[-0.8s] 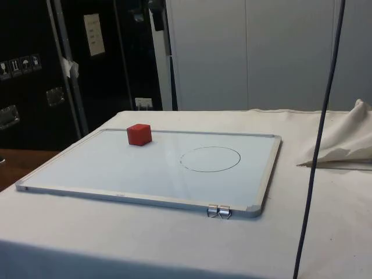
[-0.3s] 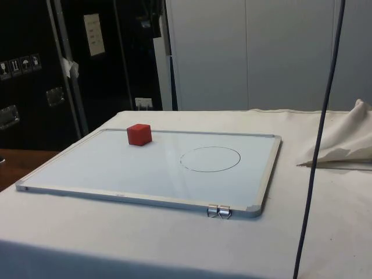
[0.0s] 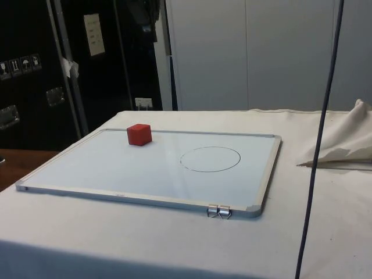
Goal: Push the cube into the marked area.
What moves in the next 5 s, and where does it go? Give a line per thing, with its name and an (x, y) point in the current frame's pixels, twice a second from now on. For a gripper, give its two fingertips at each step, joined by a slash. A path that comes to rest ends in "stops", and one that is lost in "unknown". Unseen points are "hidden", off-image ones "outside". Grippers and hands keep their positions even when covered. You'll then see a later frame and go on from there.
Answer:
red cube: (139, 135) (139, 135) (139, 135) (139, 135) (139, 135) (139, 135) (139, 135) (141, 135) (146, 136) (153, 138) (164, 141)
robot gripper: (152, 42)/(152, 40) (138, 63)/(138, 62) (126, 85)/(127, 83) (124, 96)/(124, 95) (124, 107)/(125, 106) (125, 115)/(126, 113) (125, 123)/(126, 121) (131, 127)/(131, 126) (139, 128)/(140, 127) (145, 130)/(145, 128) (156, 133)/(157, 131)

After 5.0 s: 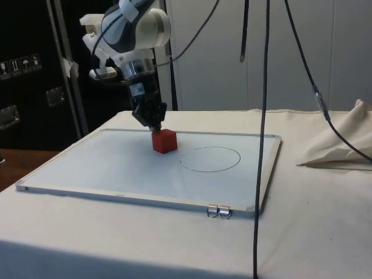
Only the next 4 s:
red cube: (164, 141) (172, 145) (174, 147) (176, 150) (180, 152) (194, 154) (199, 154) stops
robot gripper: (156, 133)/(157, 131) (166, 135)/(167, 133) (166, 139)/(167, 138) (166, 144)/(166, 142) (168, 154)/(169, 151) (183, 155)/(183, 153) (181, 149)/(182, 147) (168, 144)/(168, 142) (155, 139)/(155, 138)

